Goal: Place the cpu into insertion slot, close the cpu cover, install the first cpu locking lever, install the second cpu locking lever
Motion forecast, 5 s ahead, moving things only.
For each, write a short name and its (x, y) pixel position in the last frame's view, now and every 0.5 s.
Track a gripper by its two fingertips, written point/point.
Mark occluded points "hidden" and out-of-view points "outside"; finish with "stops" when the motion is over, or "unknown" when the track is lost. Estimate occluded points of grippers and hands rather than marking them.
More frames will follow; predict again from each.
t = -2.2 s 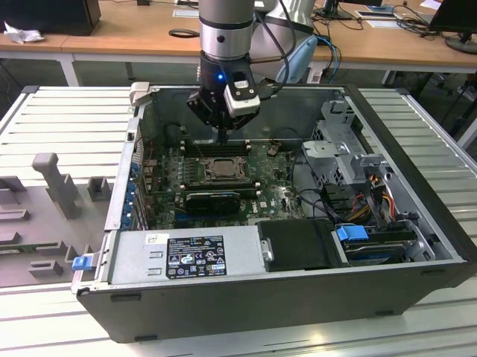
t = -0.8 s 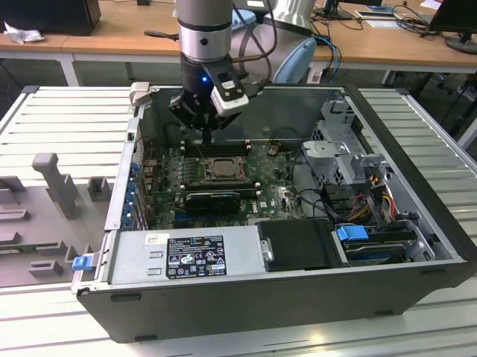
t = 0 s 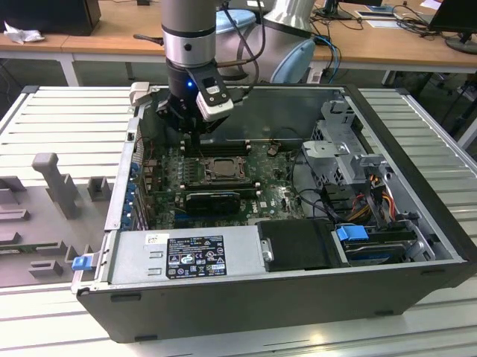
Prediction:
metal CPU locking lever: (198, 150) (198, 150) (198, 150) (198, 150) (198, 150) (200, 149) (203, 149) (210, 149) (220, 151) stops
gripper: (195, 148)/(195, 148) (188, 149)/(187, 149) (186, 148)/(186, 148) (185, 145)/(185, 145) (185, 143)/(185, 143) (187, 142)/(187, 142) (198, 141)/(197, 141) (210, 142)/(209, 142) (212, 140)/(211, 140) (212, 143)/(211, 143) (215, 146)/(215, 146)

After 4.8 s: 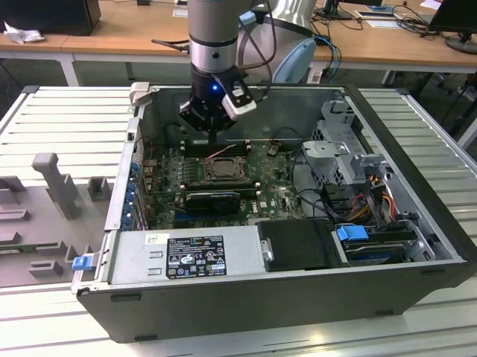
gripper: (214, 145)/(213, 145) (217, 147)/(217, 147) (223, 147)/(223, 147) (226, 148)/(225, 148) (227, 150)/(227, 150) (229, 151)/(228, 151) (230, 153)/(229, 153) stops

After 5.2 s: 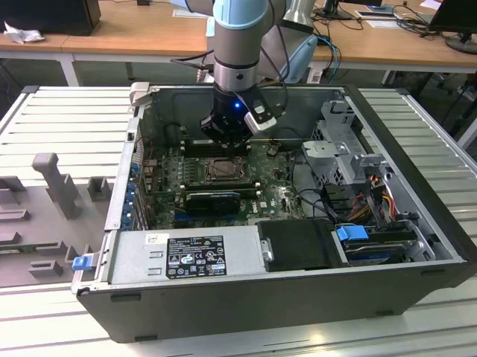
gripper: (230, 156)/(230, 156) (230, 155)/(230, 155) (230, 149)/(230, 149) (231, 151)/(230, 151) (231, 152)/(231, 152) (231, 149)/(231, 149) (232, 144)/(231, 144) (234, 158)/(233, 158) (235, 166)/(234, 166) (231, 170)/(231, 170) (224, 171)/(224, 171)

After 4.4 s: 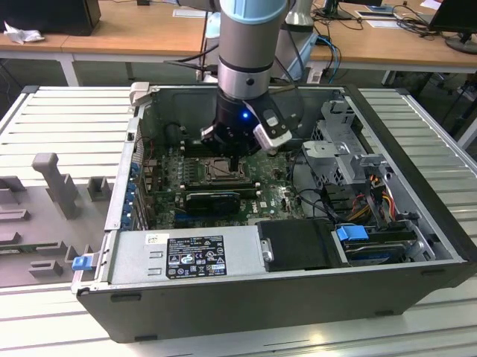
gripper: (233, 169)/(233, 169) (225, 170)/(224, 170) (220, 173)/(220, 173) (217, 176)/(217, 176) (216, 179)/(215, 179) (211, 181)/(211, 181) (205, 181)/(205, 181) stops

